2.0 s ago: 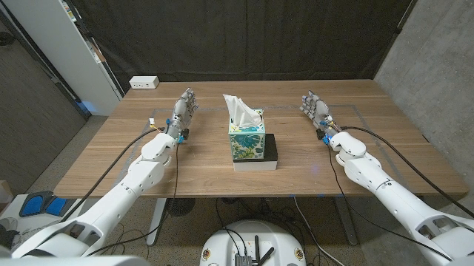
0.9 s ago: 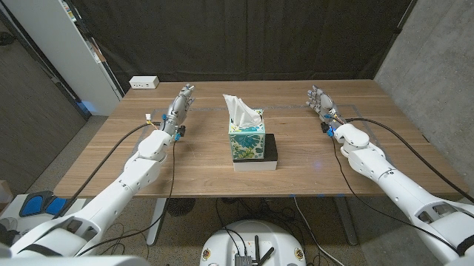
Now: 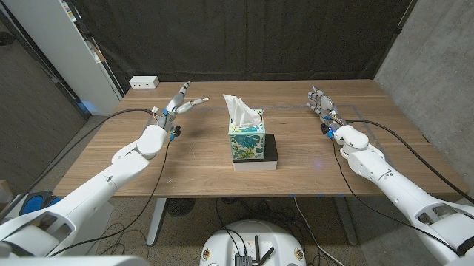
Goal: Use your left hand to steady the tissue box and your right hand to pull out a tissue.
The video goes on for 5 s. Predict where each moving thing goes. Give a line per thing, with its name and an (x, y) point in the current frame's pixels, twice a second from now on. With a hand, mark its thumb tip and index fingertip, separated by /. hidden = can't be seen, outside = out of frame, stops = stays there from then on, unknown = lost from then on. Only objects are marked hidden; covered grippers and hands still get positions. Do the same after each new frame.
left robot hand: (208, 99)/(190, 82) (209, 100)/(189, 83) (209, 104)/(189, 87) (210, 108)/(190, 90) (210, 112)/(189, 94) (210, 116)/(188, 97) (210, 121)/(188, 100) (210, 125)/(188, 104) (210, 130)/(189, 108) (212, 135)/(192, 112) (215, 141)/(195, 117)

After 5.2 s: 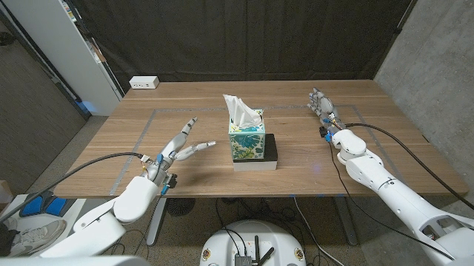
floral tissue box: (247, 136) (247, 136) (247, 136) (247, 136) (247, 136) (248, 136) (250, 136) (251, 136) (252, 134) (252, 131) (252, 121)
white tissue: (242, 113) (242, 113) (242, 113) (242, 113) (242, 113) (244, 113) (245, 113) (247, 113) (248, 111) (248, 108) (247, 98)
left robot hand: (216, 143)/(196, 118) (218, 143)/(202, 118) (221, 144)/(208, 118) (224, 145)/(213, 117) (230, 145)/(223, 117) (235, 144)/(230, 117) (239, 143)/(235, 118) (242, 141)/(240, 118) (244, 139)/(241, 116) (244, 136)/(242, 113) (244, 127)/(241, 104)

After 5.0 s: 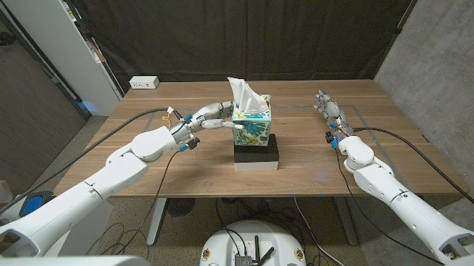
right robot hand: (314, 106)/(320, 90) (315, 107)/(321, 91) (317, 108)/(323, 92) (318, 110)/(325, 94) (322, 114)/(331, 98) (327, 117)/(337, 103) (331, 122)/(342, 108) (336, 126)/(347, 112) (340, 131)/(351, 117) (342, 133)/(355, 119) (342, 131)/(357, 117)

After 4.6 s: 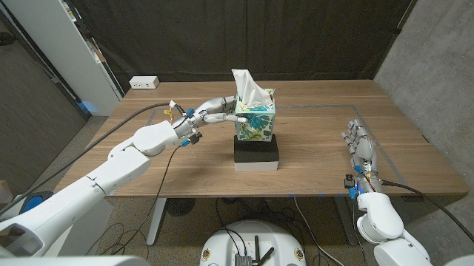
white tissue: (250, 91) (252, 91) (253, 91) (255, 90) (256, 89) (256, 89) (256, 88) stops
left robot hand: (247, 120)/(245, 98) (249, 120)/(247, 99) (250, 120)/(247, 99) (251, 120)/(249, 98) (252, 119)/(250, 97) (252, 118)/(250, 97) (253, 117)/(251, 96) (254, 117)/(252, 95) stops
right robot hand: (342, 134)/(355, 119) (342, 131)/(358, 116) (345, 122)/(361, 106) (346, 113)/(362, 95) (347, 105)/(363, 85) (348, 97)/(365, 75) (349, 90)/(365, 66) (349, 86)/(361, 62) (350, 78)/(347, 61) (331, 65)/(340, 58) (324, 68)/(335, 53)

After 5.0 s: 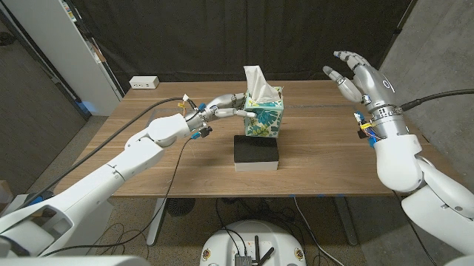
right robot hand: (324, 68)/(335, 53) (319, 69)/(329, 54) (313, 70)/(322, 55) (302, 70)/(312, 54) (291, 71)/(300, 52) (282, 71)/(288, 52) (273, 74)/(278, 54) (268, 77)/(271, 57) (262, 79)/(264, 61) (258, 81)/(260, 66) (258, 83)/(261, 71)

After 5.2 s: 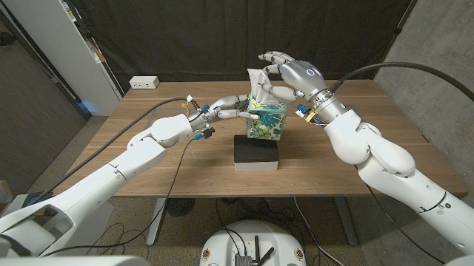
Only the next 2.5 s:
white tissue: (263, 89) (263, 89) (265, 85) (267, 82) (269, 78) (270, 72)
right robot hand: (258, 83)/(262, 72) (262, 78)/(264, 74) (264, 71)/(266, 67) (266, 64)/(268, 60) (268, 56)/(270, 53) (272, 46)/(275, 42)

